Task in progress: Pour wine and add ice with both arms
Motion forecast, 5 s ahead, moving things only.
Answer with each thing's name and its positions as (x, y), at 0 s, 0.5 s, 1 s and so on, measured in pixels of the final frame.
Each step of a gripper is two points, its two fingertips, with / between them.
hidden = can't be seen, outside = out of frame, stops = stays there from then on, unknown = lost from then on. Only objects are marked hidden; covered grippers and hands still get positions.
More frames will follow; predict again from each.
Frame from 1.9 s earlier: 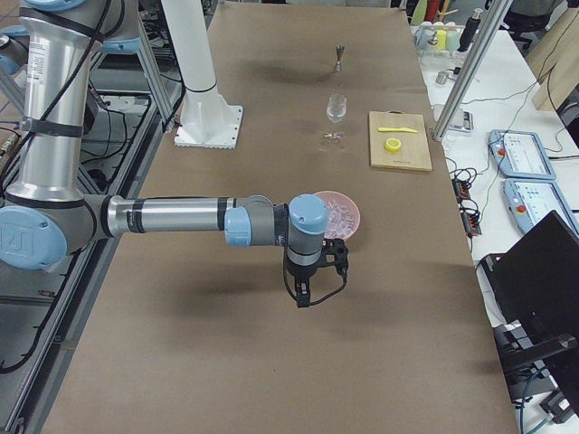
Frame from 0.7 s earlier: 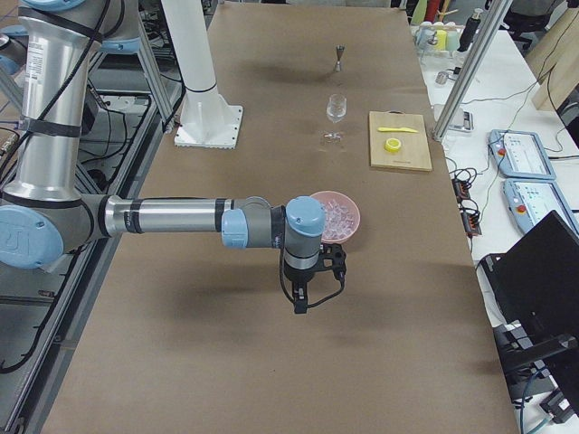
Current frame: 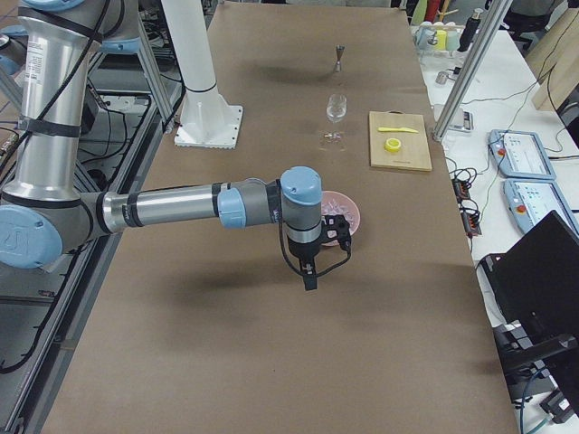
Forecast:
robot's left gripper: outside outside outside outside outside/(345, 5) (347, 15)/(344, 23) (341, 28)/(340, 38) (336, 34)/(338, 44) (339, 44)/(343, 53) stops

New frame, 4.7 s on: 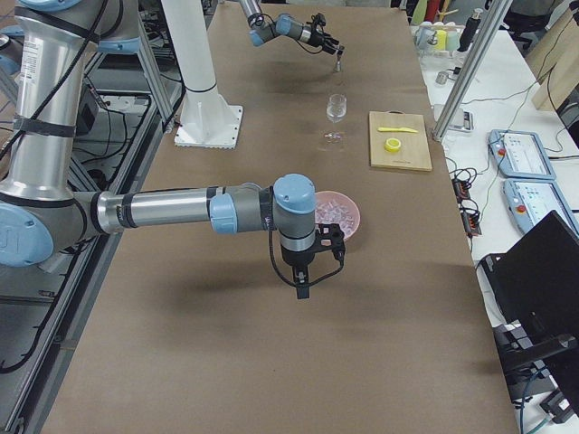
robot's left gripper: (340, 44)/(343, 53) (338, 42)/(341, 51) (339, 42)/(341, 52) (341, 47)/(343, 57) (342, 54)/(345, 64) (343, 56)/(345, 64) (345, 59)/(345, 62) (344, 59)/(345, 61) (346, 57)/(346, 59) (349, 57)/(347, 60) (342, 66)/(339, 68)

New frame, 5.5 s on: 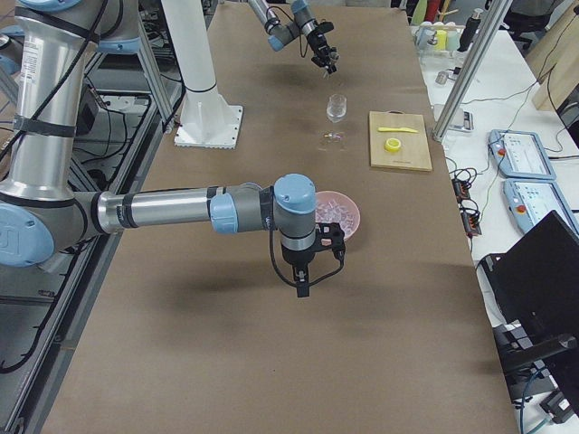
steel jigger: (330, 65) (331, 69) (332, 74) (333, 76) (335, 77) (336, 78) stops
robot's left gripper: (335, 74)/(331, 75) (331, 84)/(326, 84) (333, 90)/(328, 90) (335, 92)/(330, 93) (335, 90)/(330, 91) (336, 90)/(331, 91) (339, 91)/(334, 93) (338, 93)/(333, 95) (337, 93)/(332, 95) (339, 91)/(334, 93) (340, 89)/(335, 91)

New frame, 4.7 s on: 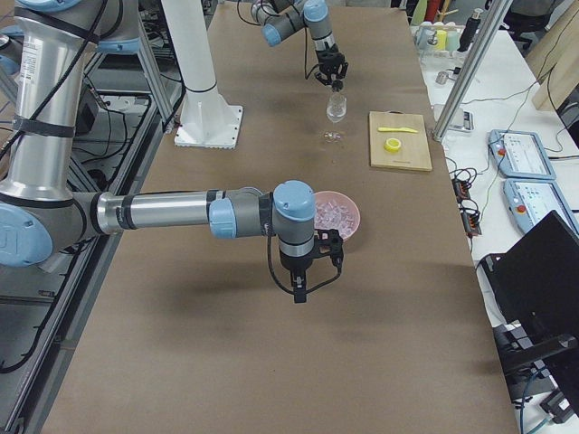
steel jigger: (337, 82) (336, 82) (335, 81) (335, 83) (334, 83) (334, 81) (339, 76) (346, 69) (352, 63) (349, 61) (349, 51)
robot's left gripper: (340, 90)/(335, 92) (340, 88)/(335, 91) (339, 86)/(334, 88) (339, 86)/(334, 89) (340, 87)/(335, 90) (339, 85)/(334, 87) (344, 83)/(339, 85) (353, 73)/(349, 76) (354, 72)/(349, 74) (350, 70)/(346, 72) (353, 56)/(351, 59)

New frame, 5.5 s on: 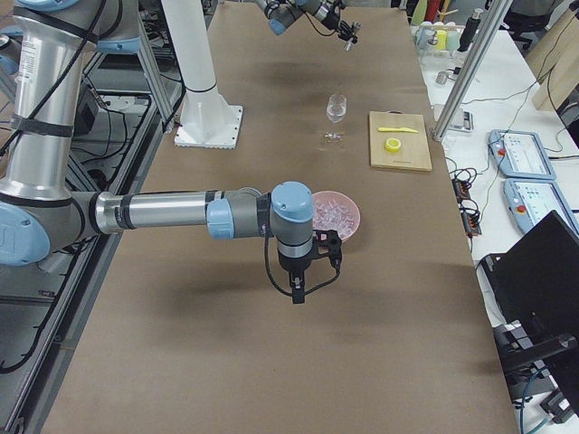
steel jigger: (352, 36) (351, 35) (350, 42) (350, 50) (349, 58) (349, 61) (349, 63) stops
robot's left gripper: (358, 38)/(358, 41) (357, 37)/(358, 39) (351, 48)/(352, 50) (351, 55)/(352, 58) (354, 61)/(354, 63) (353, 65)/(354, 67) (354, 65)/(354, 68) (354, 63)/(354, 70) (353, 63)/(353, 70) (351, 58)/(350, 68) (353, 54)/(351, 63)

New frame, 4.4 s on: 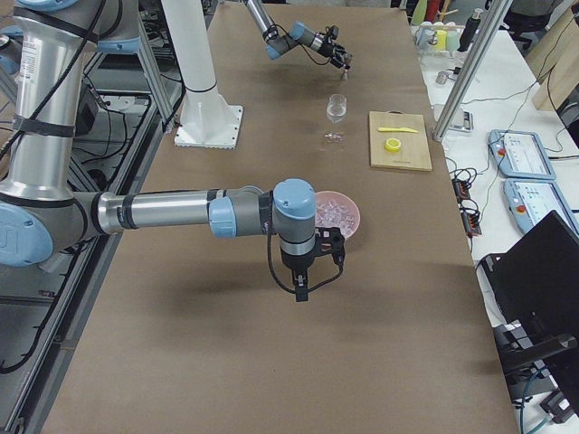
robot's left gripper: (351, 58)/(350, 68) (353, 55)/(351, 64) (354, 51)/(353, 60) (354, 36)/(352, 44) (350, 10)/(345, 20) (342, 4)/(334, 16) outside outside outside outside outside
robot's right gripper: (299, 268)/(302, 298) (299, 268)/(302, 298) (298, 268)/(302, 298) (298, 268)/(301, 298) (298, 268)/(301, 298) (297, 268)/(300, 298) (297, 268)/(300, 298) (298, 268)/(301, 298) (302, 258)/(306, 288) (307, 234)/(309, 263) (321, 198)/(320, 223)

